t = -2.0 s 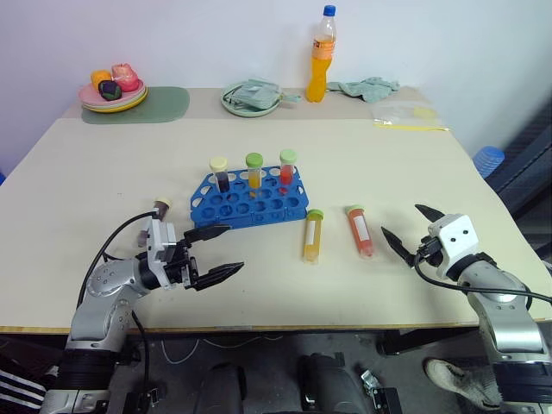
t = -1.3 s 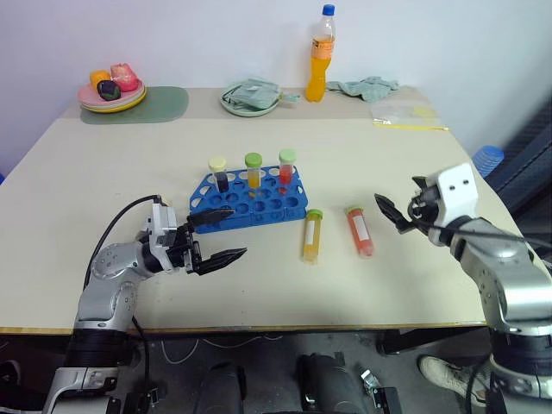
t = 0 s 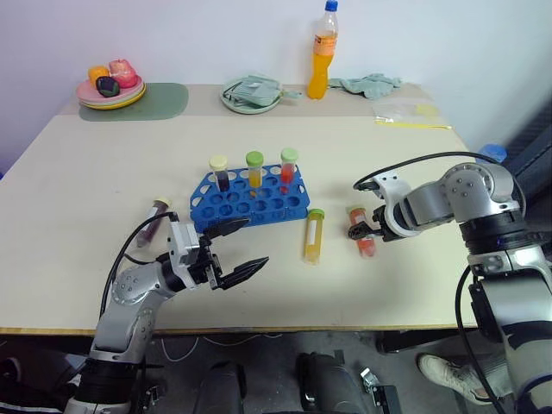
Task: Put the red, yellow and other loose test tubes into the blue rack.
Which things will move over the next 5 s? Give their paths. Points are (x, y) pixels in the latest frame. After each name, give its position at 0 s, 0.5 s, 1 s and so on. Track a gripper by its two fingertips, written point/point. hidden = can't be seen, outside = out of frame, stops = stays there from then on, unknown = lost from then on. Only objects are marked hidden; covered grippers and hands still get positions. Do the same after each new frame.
red test tube with light green cap: (361, 231) (346, 214) (329, 192) (311, 171) (301, 180) (296, 187) (295, 192) stops
left gripper: (250, 219)/(269, 257) (247, 213)/(265, 251) (242, 207)/(259, 245) (238, 200)/(254, 239) (231, 204)/(245, 242) (226, 208)/(240, 245) (221, 210)/(236, 248) (226, 213)/(242, 251) (232, 217)/(248, 254) (237, 218)/(253, 254) (244, 216)/(261, 253)
right gripper: (348, 234)/(372, 219) (333, 212)/(356, 201) (316, 189)/(338, 182) (298, 166)/(321, 163) (288, 176)/(311, 168) (281, 183)/(306, 171) (273, 190)/(306, 170) (288, 199)/(310, 186) (302, 208)/(314, 202) (304, 215)/(316, 209) (291, 218)/(314, 210)

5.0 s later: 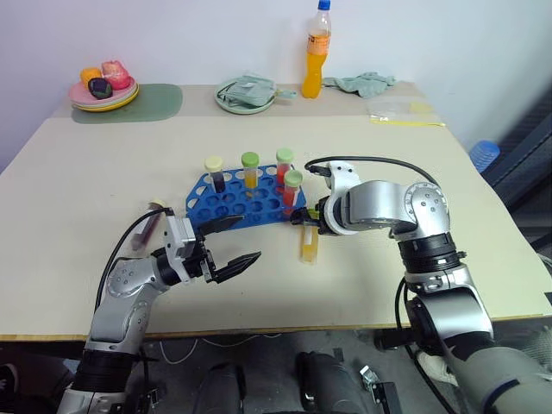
yellow test tube with green cap: (312, 236) (312, 236) (314, 237) (317, 237) (367, 216) (371, 146) (295, 133) (253, 160) (253, 183) (251, 190) (255, 196)
left gripper: (244, 216)/(261, 253) (245, 212)/(263, 249) (245, 210)/(264, 248) (244, 212)/(263, 249) (242, 215)/(260, 252) (231, 199)/(247, 238) (216, 200)/(230, 237) (199, 202)/(216, 240) (198, 204)/(216, 241) (198, 204)/(216, 241) (196, 210)/(214, 247)
right gripper: (291, 218)/(314, 210) (297, 229)/(319, 218) (301, 230)/(321, 221) (308, 224)/(324, 222) (356, 208)/(374, 204) (362, 133)/(385, 134) (284, 122)/(309, 120) (242, 149)/(264, 144) (242, 175)/(261, 168) (239, 184)/(256, 177) (249, 200)/(276, 177)

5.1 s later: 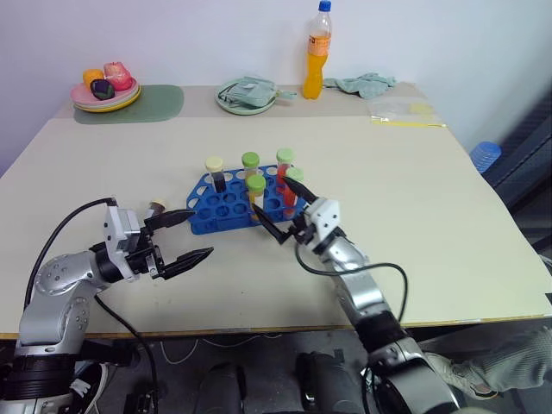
dark test tube with cream cap: (152, 222) (152, 222) (152, 222) (152, 222) (146, 201) (132, 149) (167, 160) (222, 177) (238, 188) (235, 190) (232, 193)
left gripper: (196, 211)/(214, 248) (155, 205)/(179, 230) (136, 200)/(157, 213) (154, 208)/(161, 216) (150, 199)/(159, 205) (131, 152)/(146, 154) (162, 162)/(181, 165) (216, 174)/(232, 187) (232, 185)/(247, 198) (228, 188)/(245, 198) (212, 196)/(229, 211)
right gripper: (252, 204)/(282, 177) (273, 230)/(295, 190) (275, 244)/(292, 195) (267, 244)/(284, 193) (270, 240)/(289, 192) (275, 236)/(297, 192) (282, 232)/(305, 191) (293, 240)/(313, 197) (297, 236)/(320, 194) (297, 234)/(321, 193) (302, 236)/(324, 194)

